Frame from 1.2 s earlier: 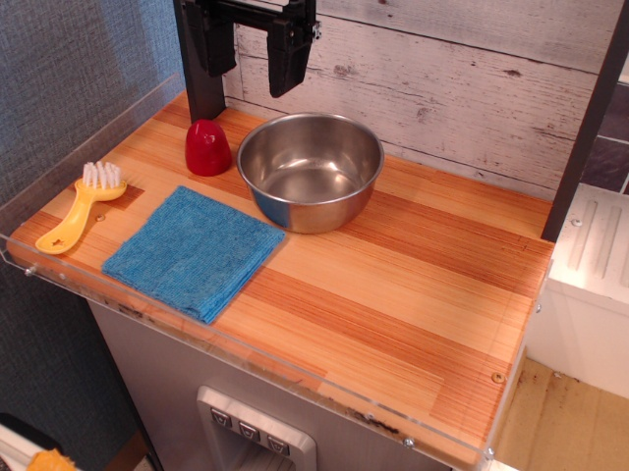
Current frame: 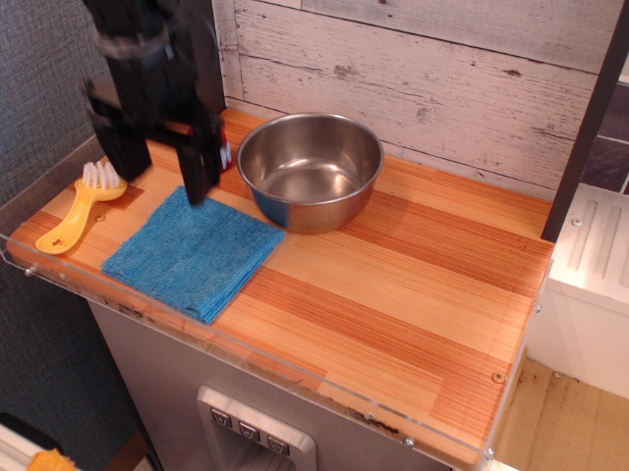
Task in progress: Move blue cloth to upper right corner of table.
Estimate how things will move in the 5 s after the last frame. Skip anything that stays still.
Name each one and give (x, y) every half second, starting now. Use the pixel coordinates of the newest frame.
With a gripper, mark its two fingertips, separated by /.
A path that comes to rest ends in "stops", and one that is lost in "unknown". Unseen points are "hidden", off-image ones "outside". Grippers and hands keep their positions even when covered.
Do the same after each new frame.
blue cloth: (193, 252) (193, 252) (194, 253) (236, 276) (305, 313) (380, 302) (409, 260) (438, 218) (439, 189) (448, 186) (448, 223)
black robot gripper: (134, 178)/(200, 202) (159, 219)/(210, 249) (167, 236)/(210, 268) (207, 260)/(256, 295) (274, 297)/(331, 340) (345, 278)/(412, 318) (362, 212)/(431, 249) (378, 146)/(451, 180) (379, 101)/(448, 132) (368, 103)/(427, 135) (360, 142)/(420, 178)

